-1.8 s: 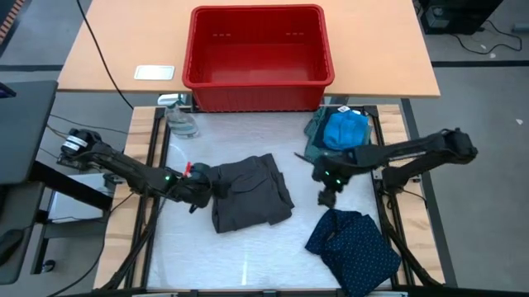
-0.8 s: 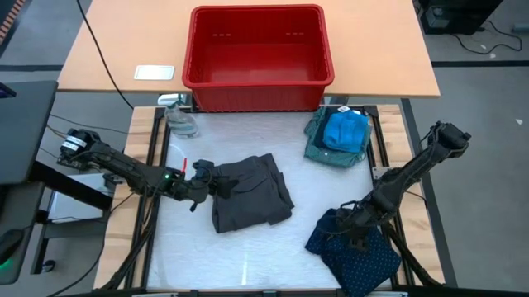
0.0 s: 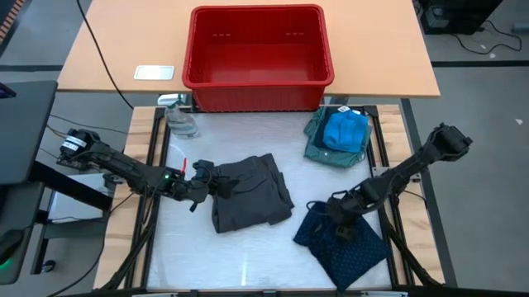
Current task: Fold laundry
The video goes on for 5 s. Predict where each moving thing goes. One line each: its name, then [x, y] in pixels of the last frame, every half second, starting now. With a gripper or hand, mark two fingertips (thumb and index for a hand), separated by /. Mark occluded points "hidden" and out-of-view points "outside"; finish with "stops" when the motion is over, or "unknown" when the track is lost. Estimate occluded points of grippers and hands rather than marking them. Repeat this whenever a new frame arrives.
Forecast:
dark gray folded pants: [250, 193] [246, 191] [243, 190] [237, 191] [236, 191] [236, 191] [236, 191] [236, 190] [238, 187] stops
navy polka-dot garment: [341, 243] [326, 224] [321, 218] [317, 223] [315, 225] [315, 225] [315, 225] [318, 223] [320, 219] stops
robot's left gripper: [231, 177]/[240, 180] [234, 171]/[242, 175] [239, 185]/[248, 190] [222, 197]/[233, 201] [245, 191]/[253, 198] [273, 217]/[283, 224] [275, 231]/[287, 234] [284, 222]/[295, 223] [288, 210]/[299, 212] [290, 207]/[301, 209] [294, 209]/[304, 212]
robot's right gripper: [338, 233]/[341, 222] [313, 209]/[319, 201] [314, 206]/[320, 198] [311, 213]/[317, 207] [315, 219]/[315, 210] [321, 213]/[324, 203] [348, 205]/[352, 196] [342, 207]/[347, 198] [329, 205]/[335, 200] stops

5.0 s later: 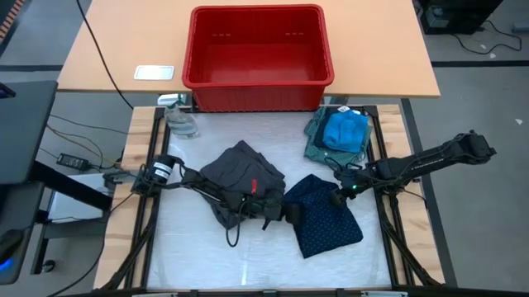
robot's left gripper: [294, 209]/[304, 212] [293, 209]/[305, 212] [291, 203]/[305, 206] [291, 202]/[299, 203] [291, 201]/[293, 201] [289, 202]/[290, 202] [289, 202]/[289, 203] stops
robot's right gripper: [328, 202]/[335, 197] [326, 199]/[333, 195] [325, 199]/[332, 194] [321, 198]/[327, 193] [320, 195]/[327, 190] [319, 190]/[325, 183] [325, 187]/[332, 180] [326, 185]/[333, 178] [327, 188]/[334, 179] [321, 189]/[325, 180] [318, 175]/[322, 166]

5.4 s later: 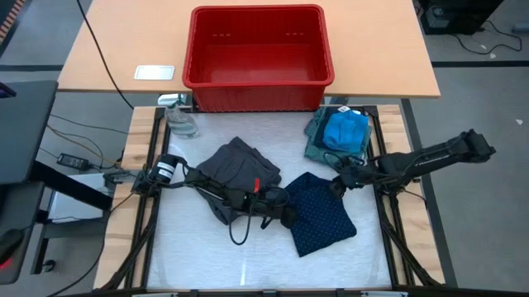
dark gray folded pants: [236, 181] [236, 181] [236, 181] [236, 181] [236, 181] [236, 181] [235, 181] [232, 179] [232, 177] [239, 180] [255, 187]
navy polka-dot garment: [317, 214] [316, 217] [315, 219] [315, 220] [309, 219] [288, 203] [256, 182] [239, 177] [239, 175] [247, 178] [264, 189]
robot's left gripper: [289, 208]/[290, 208] [288, 212]/[289, 213] [290, 211]/[290, 211] [293, 211]/[293, 212] [297, 211]/[297, 211] [279, 200]/[279, 201] [239, 185]/[240, 185] [204, 174]/[208, 175] [199, 171]/[205, 173] [218, 175]/[224, 177] [243, 187]/[248, 188]
robot's right gripper: [325, 186]/[332, 179] [327, 199]/[333, 192] [320, 203]/[324, 198] [315, 204]/[315, 204] [312, 204]/[313, 203] [295, 193]/[295, 192] [254, 166]/[255, 165] [237, 154]/[239, 152] [240, 144]/[243, 139] [248, 174]/[251, 169] [276, 192]/[279, 187]

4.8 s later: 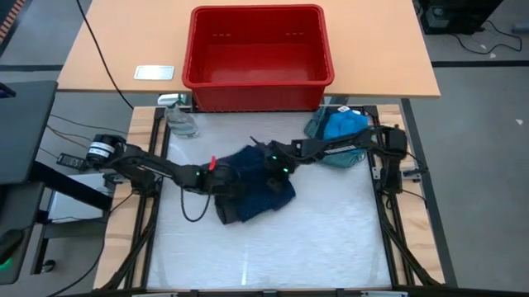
dark gray folded pants: [250, 185] [257, 188] [256, 188] [256, 188] [264, 186] [263, 183] [267, 166] [266, 121] [259, 66] [258, 47] [259, 38]
navy polka-dot garment: [259, 183] [267, 191] [266, 191] [266, 191] [273, 188] [272, 185] [276, 168] [274, 120] [260, 58] [258, 38] [260, 28]
red plastic bin: [258, 57] [258, 57] [258, 57] [258, 57] [258, 57] [258, 57] [258, 57] [258, 56] [257, 54] [257, 47] [258, 38]
hand on the left: outside outside outside outside outside outside outside outside [232, 264]/[220, 247] [234, 244]/[222, 228] [235, 219]/[224, 205]
hand on the right: outside outside outside outside outside outside outside outside [297, 261]/[307, 244] [295, 242]/[305, 227] [293, 219]/[303, 205]
robot's left gripper: [233, 186]/[237, 187] [239, 171]/[243, 173] [213, 196]/[225, 198] [224, 190]/[238, 189] [243, 182]/[254, 182] [254, 180]/[257, 181] [262, 169]/[265, 170] [267, 116]/[270, 118] [250, 50]/[253, 52] [246, 20]/[249, 21] outside
robot's right gripper: [265, 188]/[268, 183] [289, 160]/[293, 154] [295, 168]/[299, 164] [290, 176]/[299, 172] [278, 182]/[288, 178] [273, 181]/[277, 179] [273, 169]/[275, 168] [279, 117]/[280, 116] [268, 54]/[270, 53] [267, 23]/[269, 22] [274, 0]/outside

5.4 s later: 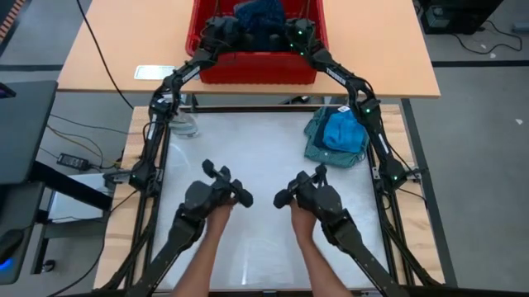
dark gray folded pants: [260, 31] [261, 40] [264, 56] [249, 61] [247, 63] stops
navy polka-dot garment: [261, 21] [262, 35] [269, 50] [256, 57] [254, 60] stops
red plastic bin: [258, 31] [258, 35] [265, 59] stops
stack of blue and teal clothes: [338, 137] [338, 137] [338, 137] [338, 137] [338, 137] [338, 137] [335, 139] [322, 150] [308, 162] [302, 163] [295, 162]
hand on the left: [236, 199]/[226, 186] [238, 232]/[229, 216] [239, 243]/[229, 223] [234, 226]/[218, 206] [225, 231]/[207, 210] [222, 248]/[204, 224] outside outside outside outside outside
hand on the right: [292, 200]/[301, 188] [293, 233]/[303, 218] [308, 246]/[320, 224] [312, 242]/[327, 220] [325, 261]/[340, 236] outside outside outside outside outside outside
robot's left gripper: [247, 22]/[250, 24] [249, 43]/[252, 44] [255, 53]/[259, 55] [239, 53]/[248, 56] [228, 37]/[240, 41] [247, 42]/[257, 50] [276, 101]/[283, 109] [271, 147]/[279, 153] [277, 157]/[289, 161] [283, 156]/[295, 160] [287, 160]/[291, 162]
robot's right gripper: [276, 24]/[279, 24] [273, 47]/[276, 46] [280, 56]/[284, 55] [283, 47]/[292, 47] [296, 57]/[304, 54] [308, 102]/[315, 98] [325, 138]/[332, 135] [298, 166]/[304, 163] [317, 155]/[326, 148] [322, 157]/[335, 151] [303, 162]/[310, 161]

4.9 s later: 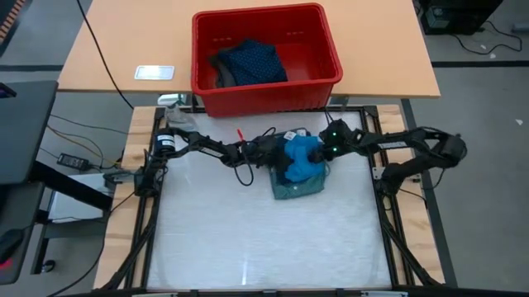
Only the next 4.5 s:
stack of blue and teal clothes: [298, 163] [287, 157] [285, 158] [285, 157] [284, 156] [284, 155] [285, 154] [284, 145] [276, 95] [260, 48]
robot's left gripper: [285, 159]/[293, 162] [286, 152]/[287, 152] [272, 152]/[277, 154] [258, 153]/[272, 157] [252, 143]/[267, 147] [261, 146]/[274, 151] [275, 150]/[280, 153] [283, 143]/[284, 144] [275, 95]/[276, 96] [252, 43]/[254, 44]
robot's right gripper: [306, 162]/[316, 160] [296, 152]/[297, 152] [297, 156]/[300, 156] [297, 153]/[305, 153] [309, 158]/[319, 156] [304, 159]/[313, 158] [291, 153]/[296, 154] [286, 146]/[286, 146] [278, 100]/[277, 101] [268, 44]/[269, 44]

